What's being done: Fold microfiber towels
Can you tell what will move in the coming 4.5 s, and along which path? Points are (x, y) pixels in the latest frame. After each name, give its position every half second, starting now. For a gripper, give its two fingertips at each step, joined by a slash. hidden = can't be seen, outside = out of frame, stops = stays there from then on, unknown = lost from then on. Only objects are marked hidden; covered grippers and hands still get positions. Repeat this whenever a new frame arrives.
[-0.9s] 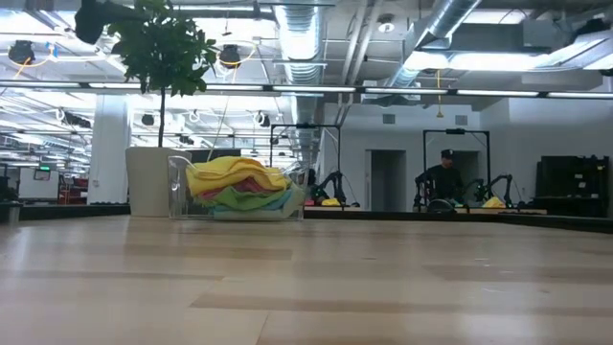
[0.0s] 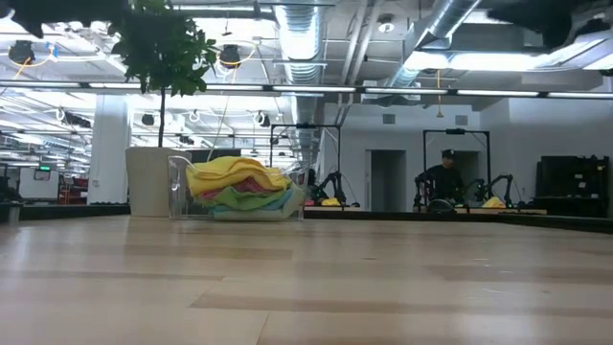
robot's left gripper: (191, 22)/outside (198, 48)/(185, 13) (183, 78)/(160, 43) (136, 39)/outside (128, 74)/(90, 24) (136, 87)/(105, 41) stops
robot's right gripper: outside/(482, 18) (501, 23)/(491, 50) (486, 50)/(482, 73) (479, 69)/(478, 91) (478, 80)/(478, 103) stops

